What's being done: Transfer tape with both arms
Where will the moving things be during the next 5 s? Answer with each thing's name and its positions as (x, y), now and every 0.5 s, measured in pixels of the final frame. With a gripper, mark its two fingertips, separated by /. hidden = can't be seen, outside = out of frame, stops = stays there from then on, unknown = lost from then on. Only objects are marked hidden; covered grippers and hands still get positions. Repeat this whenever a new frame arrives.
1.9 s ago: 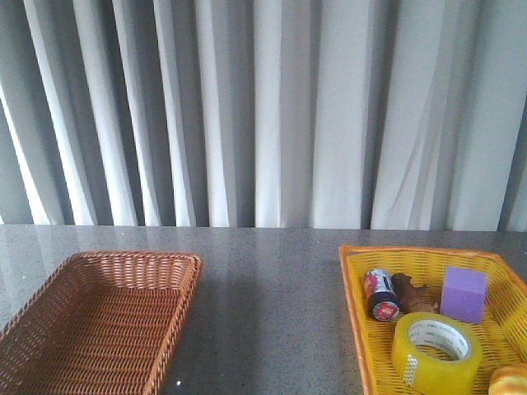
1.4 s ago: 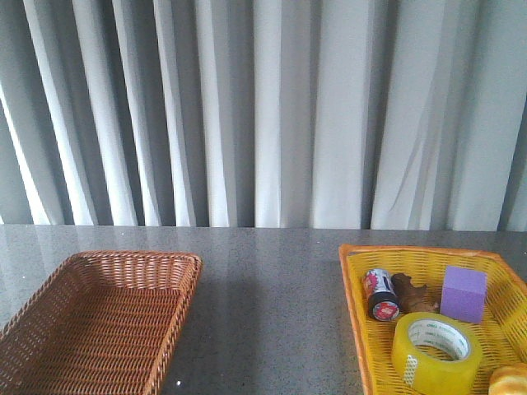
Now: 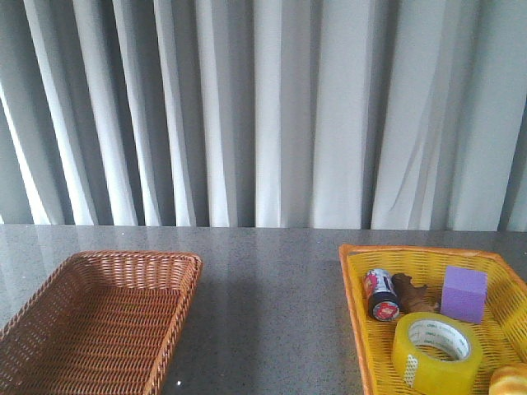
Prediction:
yellow tape roll: (436, 354) (436, 354) (436, 354) (432, 352) (398, 346) (299, 342) (259, 359) (262, 373) stops
robot's right gripper: outside outside (469, 303)/(505, 301) (444, 352)/(475, 349) (433, 310)/(446, 308) (315, 239)/(326, 234) (269, 355)/(278, 348) (267, 360)/(285, 346) (313, 214)/(331, 203) outside outside

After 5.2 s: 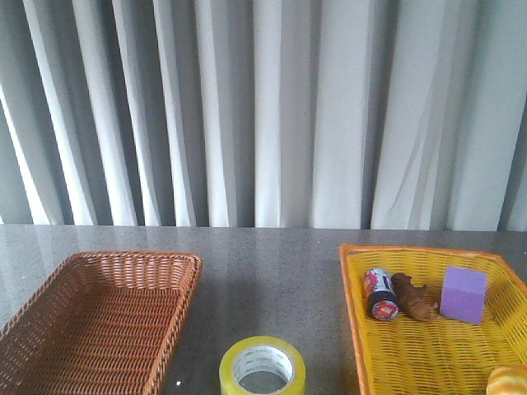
yellow tape roll: (263, 374) (263, 374) (263, 374) (263, 374) (262, 374) (258, 373) (222, 305) (160, 294) (103, 343) (104, 348) (104, 351)
robot's left gripper: outside outside (134, 249)/(164, 269) (217, 288)/(238, 306) (231, 335)/(249, 354) (241, 361)/(255, 375) (243, 307)/(251, 315) (80, 239)/(91, 243) (84, 327)/(94, 331) (83, 329)/(94, 332) (76, 317)/(100, 322)

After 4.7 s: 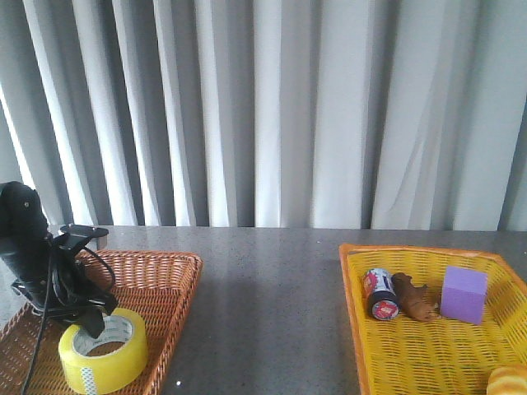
robot's left gripper: (81, 328)/(98, 332) (66, 276)/(91, 281) outside outside outside outside outside outside stops

